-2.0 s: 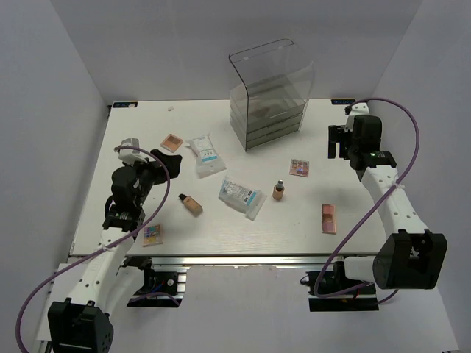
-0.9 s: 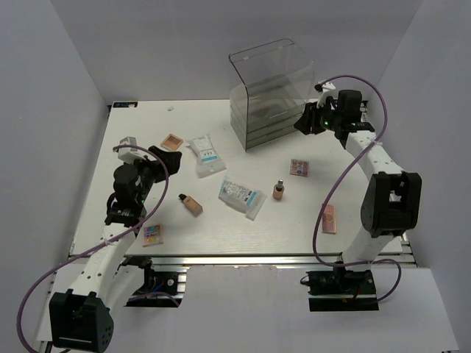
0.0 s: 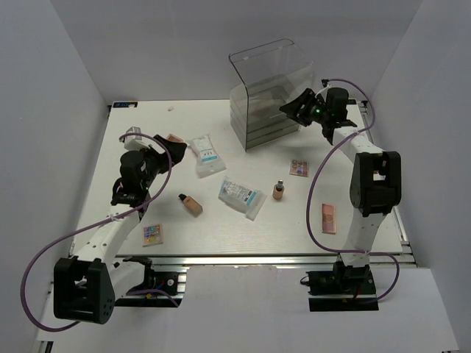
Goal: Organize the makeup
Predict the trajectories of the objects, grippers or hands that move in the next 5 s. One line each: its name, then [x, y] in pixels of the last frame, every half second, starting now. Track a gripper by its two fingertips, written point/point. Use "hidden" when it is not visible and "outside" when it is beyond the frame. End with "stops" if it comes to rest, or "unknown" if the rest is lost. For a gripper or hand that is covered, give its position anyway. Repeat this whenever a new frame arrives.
robot's left gripper: [170, 153]/[185, 144] [172, 152]/[186, 142] [182, 147]/[197, 138] [198, 144]/[213, 137] [206, 140]/[222, 134] [211, 137]/[227, 131] [218, 137]/[235, 132] [222, 135]/[239, 131] [233, 128]/[250, 126] [247, 112]/[262, 111] [259, 109]/[268, 108]
robot's right gripper: [281, 108]/[287, 114] [280, 111]/[284, 116] [280, 111]/[281, 112] [283, 113]/[283, 113] [282, 108]/[284, 113] [281, 107]/[281, 110] [280, 107]/[281, 108] [283, 108]/[283, 108] [292, 101]/[292, 102] stops

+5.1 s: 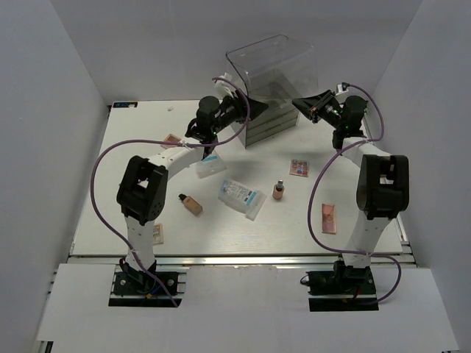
white packet with blue label: [241, 197] [241, 197] [241, 197] [241, 197] [241, 197] [241, 197] [235, 191] [237, 170] [258, 137] [278, 109] [268, 101]
robot's left gripper: [262, 106]/[268, 105] [267, 102]/[268, 102] [268, 93]/[269, 92] [266, 84]/[266, 83] [264, 80]/[264, 80] [263, 79]/[263, 79] [262, 80]/[263, 79] [262, 79]/[262, 78] stops
robot's right gripper: [293, 101]/[293, 101] [292, 101]/[295, 104] [292, 154]/[303, 138] [275, 190]/[276, 167] [242, 207]/[243, 188] [235, 199]/[237, 187] [232, 189]/[232, 189] [233, 167]/[233, 167] [272, 131]/[272, 131] [280, 107]/[280, 107] [270, 81]/[271, 79]

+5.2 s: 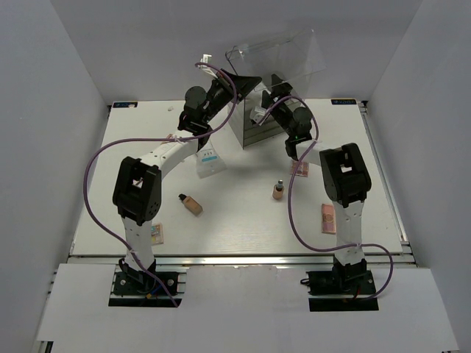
white packet with blue label: [206, 156] [206, 156] [206, 156] [206, 156] [206, 156] [207, 156] [211, 156] [220, 161] [242, 150] [274, 110] [276, 91]
robot's right gripper: [264, 90]/[273, 75] [275, 116]/[282, 103] [226, 183]/[227, 166] [204, 173]/[215, 157] [200, 163]/[216, 152] [197, 149]/[211, 142] [203, 149]/[206, 147] [215, 176]/[216, 174] [237, 153]/[238, 150] [282, 109]/[284, 106] [270, 89]/[271, 87]

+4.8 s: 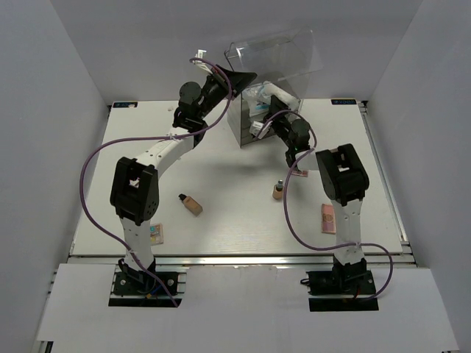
white packet with blue label: [277, 96] [276, 80] [270, 88] stops
robot's left gripper: [254, 74]/[255, 73] [254, 74]/[254, 74] [254, 74]/[254, 74] [254, 78]/[254, 78] [243, 93]/[249, 87] [222, 111]/[229, 107] [224, 123]/[231, 119] [234, 135]/[240, 130] [232, 133]/[238, 128] [228, 134]/[235, 129] [226, 137]/[234, 132]
robot's right gripper: [272, 98]/[273, 96] [266, 86]/[269, 79] [269, 94]/[273, 83] [277, 90]/[280, 84] [280, 94]/[285, 87] [276, 128]/[283, 113] [277, 132]/[285, 123] [279, 130]/[291, 131] [274, 127]/[280, 135] [272, 119]/[276, 125] [271, 120]/[272, 121]

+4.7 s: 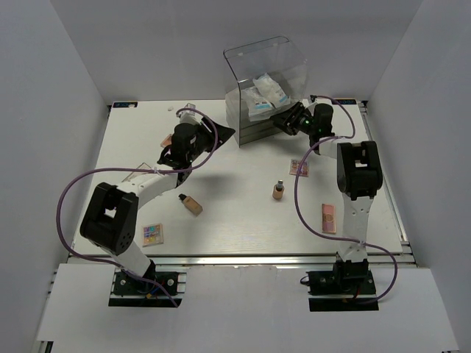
robot's left gripper: [227, 135]/[234, 130] [225, 136]/[233, 131] [214, 143]/[223, 137] [209, 147]/[219, 141] [212, 145]/[221, 138] [213, 145]/[222, 139] [207, 153]/[216, 146] [194, 165]/[205, 156] [181, 195]/[193, 182] [181, 209]/[195, 197] [186, 209]/[193, 204]
robot's right gripper: [271, 117]/[274, 122] [271, 120]/[271, 120] [272, 133]/[273, 135] [270, 116]/[272, 121] [268, 117]/[269, 120] [268, 117]/[268, 117] [270, 121]/[270, 121] [278, 134]/[278, 135] [275, 136]/[281, 144] [287, 134]/[300, 132] [292, 136]/[305, 133]

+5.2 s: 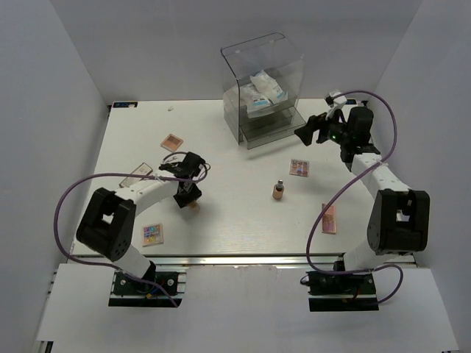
foundation bottle with black cap: [190, 202] hidden hidden hidden hidden [264, 131] stops
robot's left gripper: [187, 204]/[194, 199] [225, 155]/[234, 157] [255, 120]/[262, 127] [259, 118]/[267, 128] [251, 110]/[264, 120] [199, 129]/[216, 133] [187, 143]/[205, 143] [185, 146]/[202, 146] [178, 154]/[195, 152] [173, 161]/[190, 160] [170, 165]/[186, 163]
robot's right gripper: [295, 130]/[312, 122] [312, 130]/[312, 130] [314, 134]/[315, 134] [302, 168]/[311, 149] [291, 201]/[291, 180] [282, 201]/[281, 183] [278, 196]/[278, 182] [275, 192]/[275, 184] [281, 137]/[283, 127] [282, 124]/[283, 114] [293, 124]/[291, 109]

